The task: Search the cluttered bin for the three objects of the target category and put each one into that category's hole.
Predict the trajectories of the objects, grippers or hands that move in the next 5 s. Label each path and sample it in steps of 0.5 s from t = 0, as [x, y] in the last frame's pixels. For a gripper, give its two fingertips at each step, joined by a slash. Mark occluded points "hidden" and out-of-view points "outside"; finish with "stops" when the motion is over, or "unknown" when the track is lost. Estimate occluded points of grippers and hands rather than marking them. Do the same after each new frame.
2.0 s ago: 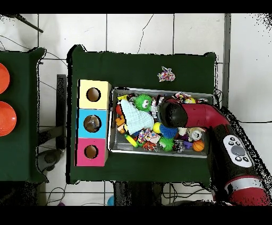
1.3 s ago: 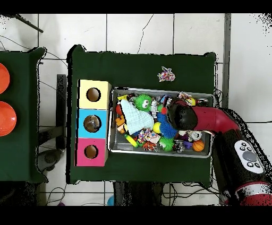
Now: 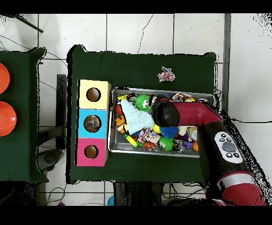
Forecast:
gripper: [156, 96]/[164, 97] [160, 97]/[168, 99] [164, 98]/[171, 100] [161, 100]/[169, 101] [161, 99]/[169, 101] [161, 99]/[169, 101] [162, 99]/[169, 101] [164, 101]/[164, 101] [164, 100]/[164, 100] [160, 99]/[167, 101] [160, 99]/[167, 101]

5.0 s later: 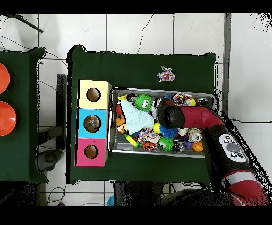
gripper: [160, 99]/[167, 101] [162, 97]/[169, 99] [167, 96]/[174, 97] [167, 96]/[174, 97] [166, 96]/[174, 98] [165, 97]/[173, 99] [162, 96]/[169, 98] [159, 94]/[167, 94] [159, 95]/[167, 94] [158, 96]/[165, 94] [151, 97]/[158, 94]

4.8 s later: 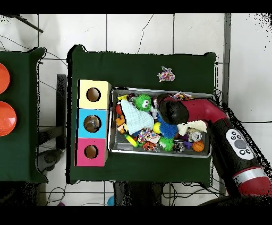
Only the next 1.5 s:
gripper: [155, 96]/[162, 94] [149, 99]/[156, 94] [147, 99]/[153, 94] [142, 99]/[147, 93]

